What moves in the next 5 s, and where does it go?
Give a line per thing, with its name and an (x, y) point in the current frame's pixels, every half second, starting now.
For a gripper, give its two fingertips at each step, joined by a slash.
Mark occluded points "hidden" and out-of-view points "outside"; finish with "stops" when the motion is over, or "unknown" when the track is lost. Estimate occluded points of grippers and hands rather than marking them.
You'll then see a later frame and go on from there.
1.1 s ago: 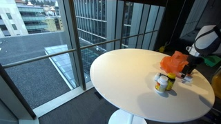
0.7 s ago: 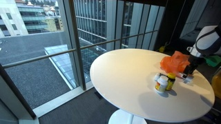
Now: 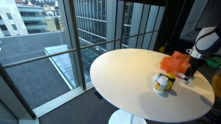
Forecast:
long white box: (184, 76) (185, 77) (184, 73) (184, 69) (187, 67) (192, 69) (191, 71) (186, 71) (182, 72) (177, 72) (170, 71)
gripper: (191, 77)/(186, 80) (190, 80)/(187, 81) (189, 76)/(187, 78) (191, 72)/(188, 74) (194, 71)/(192, 73) (200, 73)/(200, 75) (198, 74)/(200, 77) (190, 74)/(191, 78) (189, 74)/(191, 78) (184, 74)/(185, 78) (177, 73)/(177, 77)

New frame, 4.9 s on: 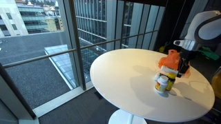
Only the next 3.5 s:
long white box: (171, 71) (167, 71) (164, 73) stops
gripper: (178, 74)/(178, 77) (173, 72)/(173, 75) (172, 76)/(172, 78) (172, 76)/(172, 80) (172, 72)/(172, 78) (175, 66)/(174, 71) (181, 57)/(178, 61) (190, 53)/(186, 56)

